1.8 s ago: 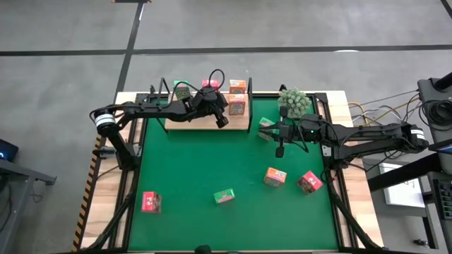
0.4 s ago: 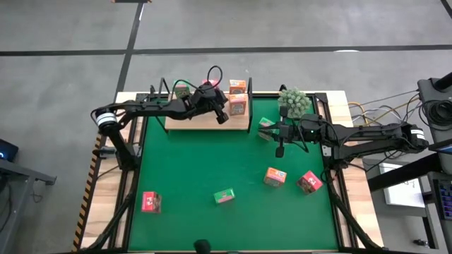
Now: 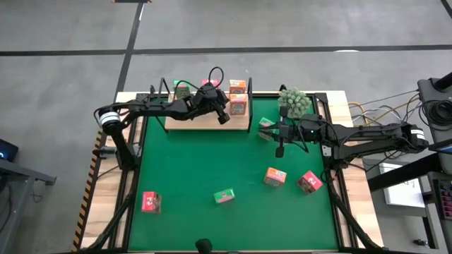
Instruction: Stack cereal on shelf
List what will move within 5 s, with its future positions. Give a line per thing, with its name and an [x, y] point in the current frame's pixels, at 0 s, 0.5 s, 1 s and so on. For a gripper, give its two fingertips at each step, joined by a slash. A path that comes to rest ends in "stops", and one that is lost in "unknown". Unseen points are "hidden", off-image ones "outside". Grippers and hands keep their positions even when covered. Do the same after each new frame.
green cereal box: [225, 197] [225, 197] [225, 197] [225, 197] [225, 197] [225, 197] [225, 197] [225, 197] [225, 197] [225, 197] [214, 170]
robot's left gripper: [230, 99]/[230, 99] [227, 98]/[227, 98] [225, 122]/[225, 122] [218, 158]/[218, 158] [220, 191]/[221, 193] [221, 184]/[225, 198] [223, 183]/[226, 199] [225, 190]/[228, 204] [226, 193]/[229, 205] [226, 195]/[228, 202] [221, 188]/[221, 195]

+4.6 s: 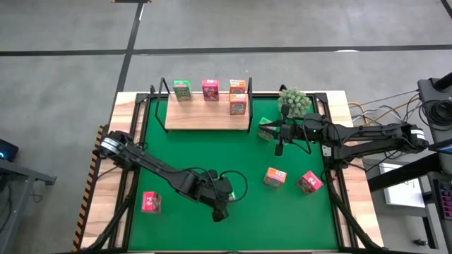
green cereal box: [225, 197] [211, 164] [198, 131] [188, 109] [185, 105] [185, 105] [185, 106] [185, 106] [185, 107] [184, 108] hidden
robot's left gripper: [226, 195]/[228, 202] [216, 181]/[216, 188] [198, 128]/[199, 134] [189, 106]/[190, 111] [185, 101]/[186, 107] [184, 99]/[186, 106] [183, 97]/[185, 105] [189, 95]/[192, 103] [194, 95]/[198, 101] [192, 97]/[194, 100] [192, 99]/[193, 103]

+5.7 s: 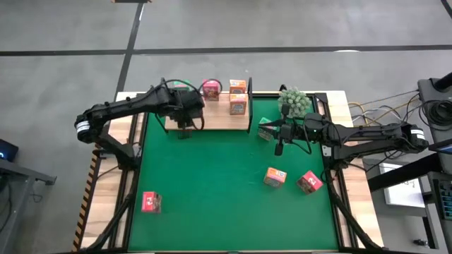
robot's left gripper: [189, 116]/[190, 120] [183, 115]/[183, 118] [181, 107]/[182, 110] [181, 106]/[182, 109] [182, 108]/[183, 111] [194, 116]/[195, 119] [187, 118]/[187, 118] [189, 118]/[189, 118] [185, 112]/[185, 112] stops

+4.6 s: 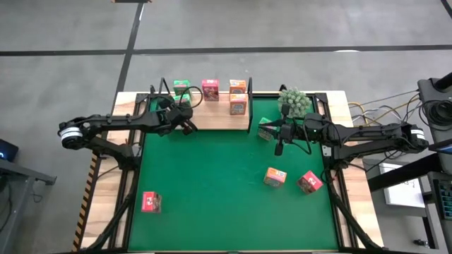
robot's left gripper: [186, 109]/[186, 109] [184, 110]/[184, 110] [184, 108]/[184, 108] [182, 109]/[182, 109] [183, 108]/[183, 108] [183, 107]/[183, 107] [185, 108]/[185, 108] [199, 122]/[199, 122] [196, 137]/[196, 137] [193, 135]/[193, 135] [193, 135]/[193, 135]
robot's right gripper: [258, 126]/[258, 125] [258, 126]/[258, 125] [258, 126]/[258, 125] [258, 126]/[258, 125] [258, 126]/[258, 125] [258, 126]/[258, 125] [258, 126]/[258, 125] [258, 125]/[258, 125] [258, 127]/[258, 126] [256, 138]/[256, 137] [260, 152]/[260, 152]

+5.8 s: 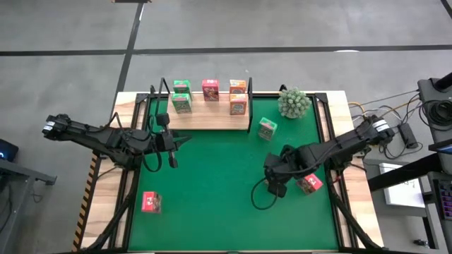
orange cereal box: hidden [275, 177] [273, 177] [259, 175] [240, 160] [229, 137] [230, 122] [234, 120] stops
robot's right gripper: [273, 177]/[275, 171] [276, 182]/[280, 170] [277, 181]/[279, 173] [269, 180]/[271, 173] [246, 164]/[247, 156] [233, 137]/[232, 129] [234, 121]/[234, 114] [236, 117]/[235, 111] stops

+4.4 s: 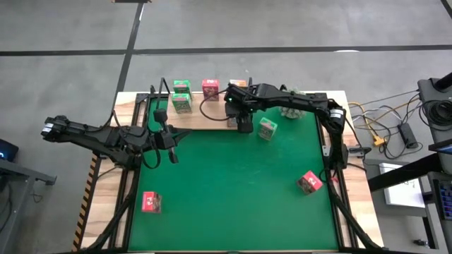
robot's right gripper: [237, 118]/[236, 110] [237, 118]/[236, 109] [237, 115]/[237, 105] [223, 113]/[223, 109] [223, 112]/[223, 112] [225, 112]/[225, 112] [227, 113]/[227, 113] [228, 110]/[228, 110] [229, 108]/[229, 108] [227, 104]/[227, 104] [228, 111]/[228, 111]

